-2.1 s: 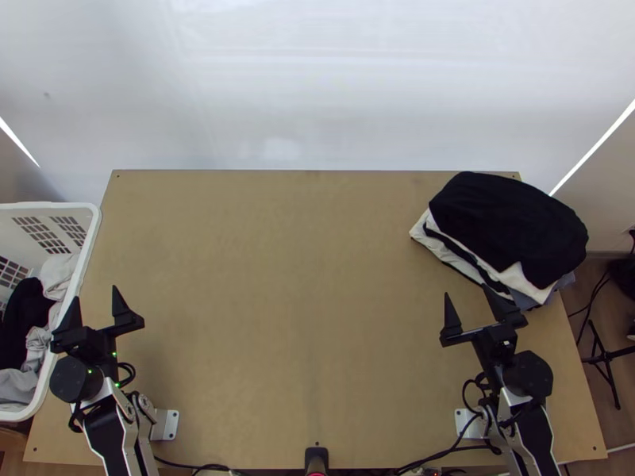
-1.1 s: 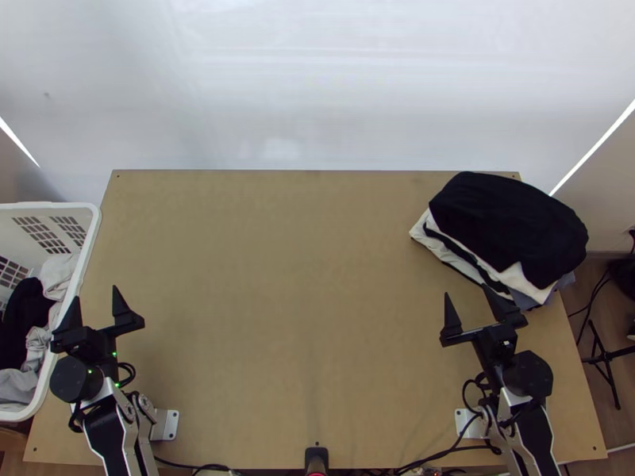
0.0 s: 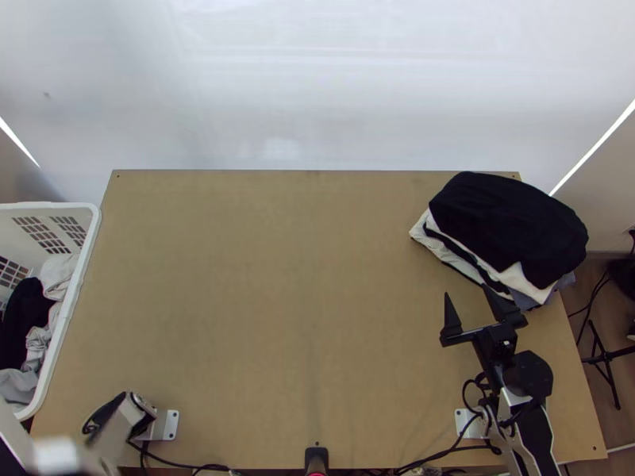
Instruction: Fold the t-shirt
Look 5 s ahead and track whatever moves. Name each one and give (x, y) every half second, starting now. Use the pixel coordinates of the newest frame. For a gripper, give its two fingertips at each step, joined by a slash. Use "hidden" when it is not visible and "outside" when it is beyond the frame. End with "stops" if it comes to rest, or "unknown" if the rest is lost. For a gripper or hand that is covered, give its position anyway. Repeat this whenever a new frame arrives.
black t-shirt: (22, 321) (22, 321) (22, 321) (22, 320) (24, 318) hidden (60, 237) (157, 267) (238, 292) (257, 297) (266, 300)
robot's left gripper: outside outside outside outside/(15, 305) (16, 325)/(17, 324) outside (17, 207)/(18, 207) (199, 263)/(200, 263) (269, 306)/(269, 306) (301, 302)/(301, 303) (282, 243)/(313, 264)

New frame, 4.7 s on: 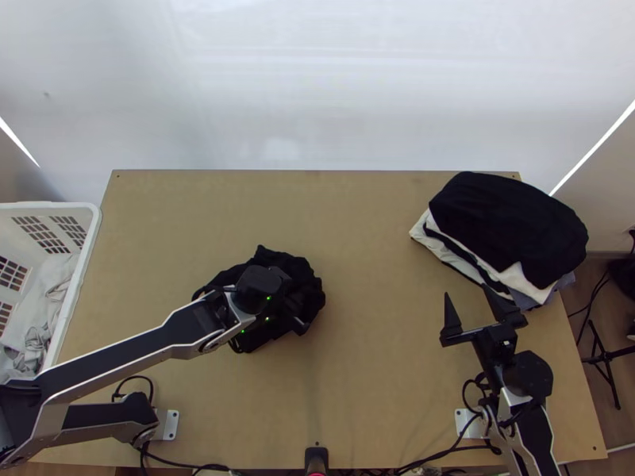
robot's left gripper: (298, 290)/(305, 296) (252, 222)/(287, 240) (168, 227)/(203, 234) (161, 250)/(196, 253) (164, 261)/(198, 265) (187, 267)/(219, 273) (201, 261)/(233, 269) (172, 246)/(207, 250) (132, 239)/(170, 235) (119, 242)/(157, 235) (115, 242)/(152, 233)
robot's right gripper: (442, 294)/(481, 284) (442, 294)/(481, 284) (442, 294)/(481, 284) (442, 294)/(481, 284) (441, 294)/(480, 284) (451, 288)/(492, 279) (436, 259)/(477, 245) (378, 246)/(412, 214) (305, 291)/(312, 242) (281, 311)/(281, 271) (269, 314)/(269, 281)

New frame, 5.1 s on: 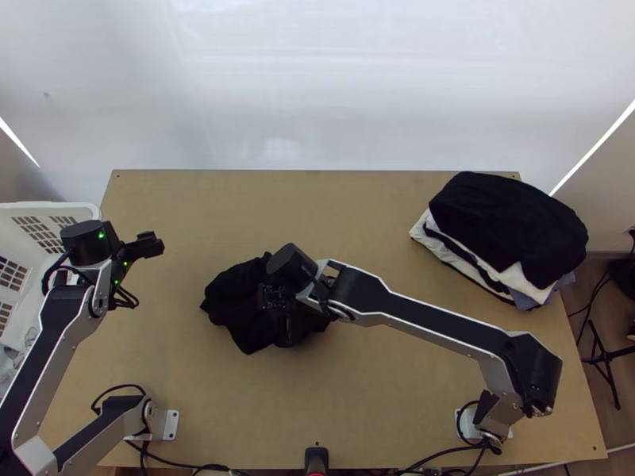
black t-shirt: (268, 302) (268, 302) (268, 302) (272, 286) (297, 268) (319, 261) (330, 264) (344, 261) (351, 262) stops
robot's left gripper: (114, 242)/(151, 233) (112, 243)/(149, 234) (113, 241)/(149, 232) (114, 241)/(150, 231) (142, 243)/(178, 238) (172, 257)/(207, 258) (195, 271)/(229, 278) (211, 277)/(243, 287) (223, 287)/(254, 301) (233, 299)/(261, 316) (242, 308)/(268, 328)
robot's right gripper: (268, 313)/(268, 281) (270, 302)/(272, 273) (277, 301)/(278, 280) (270, 252)/(270, 252) (330, 180)/(330, 180) (378, 170)/(378, 169) (416, 181)/(417, 180) (445, 187)/(446, 187) (454, 192)/(454, 192) (449, 195)/(450, 195) (444, 198)/(444, 198)

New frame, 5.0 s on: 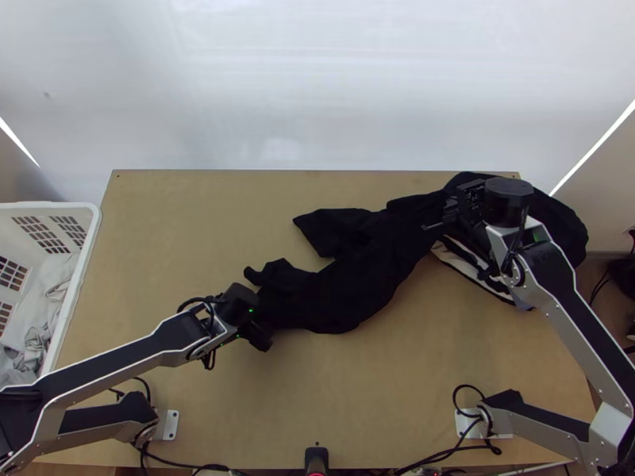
robot's left gripper: (242, 308)/(268, 328) (258, 320)/(281, 345) (274, 326)/(286, 339) (270, 300)/(270, 300) (267, 275)/(267, 275) (285, 252)/(285, 252) (286, 234)/(306, 241) (262, 229)/(292, 232) (255, 251)/(282, 243) (250, 257)/(276, 245) (250, 259)/(275, 246)
robot's right gripper: (444, 198)/(444, 198) (442, 203)/(443, 203) (443, 205)/(444, 205) (445, 206)/(445, 206) (440, 210)/(441, 210) (442, 214)/(443, 214) (438, 216)/(439, 216) (436, 219)/(437, 218) stops

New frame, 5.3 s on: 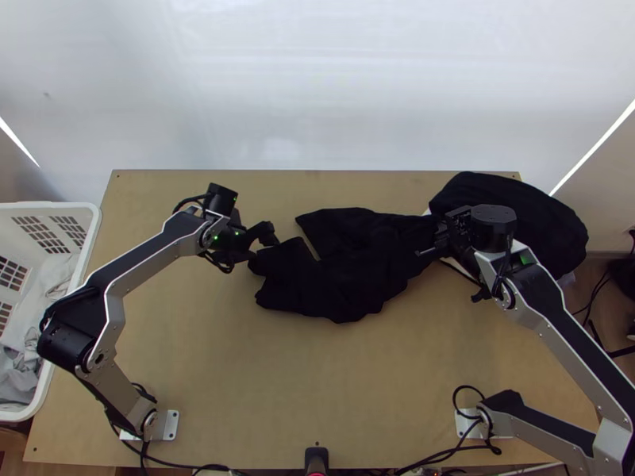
black t-shirt: (343, 264) (343, 264) (343, 264) (327, 242) (319, 199) (319, 237) (321, 296) (320, 323) (315, 303) (326, 244) (348, 158)
robot's left gripper: (254, 258)/(279, 245) (263, 257)/(282, 246) (263, 248)/(263, 248) (192, 203)/(192, 203) (147, 148)/(147, 148) (61, 127)/(61, 127) (44, 207)/(44, 207) (99, 256)/(99, 256) (147, 226)/(147, 226) (177, 171)/(177, 171) (124, 88)/(124, 88)
robot's right gripper: (437, 222)/(437, 222) (438, 223)/(439, 223) (440, 221)/(441, 220) (461, 214)/(461, 213) (479, 152)/(480, 152) (604, 109)/(605, 109) outside (513, 282)/(514, 282) (435, 209)/(436, 209) (406, 143)/(407, 143) (501, 57)/(501, 57)

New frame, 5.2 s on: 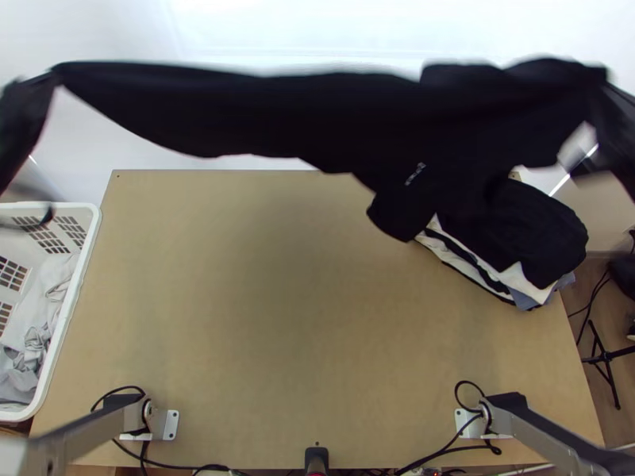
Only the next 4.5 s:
black t-shirt: (357, 124) (339, 214) (321, 303) (326, 327) (329, 325) (319, 314) (303, 300) (294, 286) stops
robot's left gripper: (60, 75)/(60, 75) outside (106, 216)/(106, 216) (187, 248)/(187, 248) (197, 237)/(197, 237) (183, 218)/(183, 218) (162, 217)/(162, 217) (160, 207)/(160, 207) (157, 202)/(168, 194) (140, 195)/(165, 180)
robot's right gripper: (591, 79)/(592, 78) outside (517, 216)/(518, 216) (441, 224)/(441, 224) (421, 210)/(421, 210) (405, 195)/(406, 195) (397, 192)/(397, 192) (388, 178)/(388, 178) (377, 173)/(395, 168) (391, 186)/(424, 182)

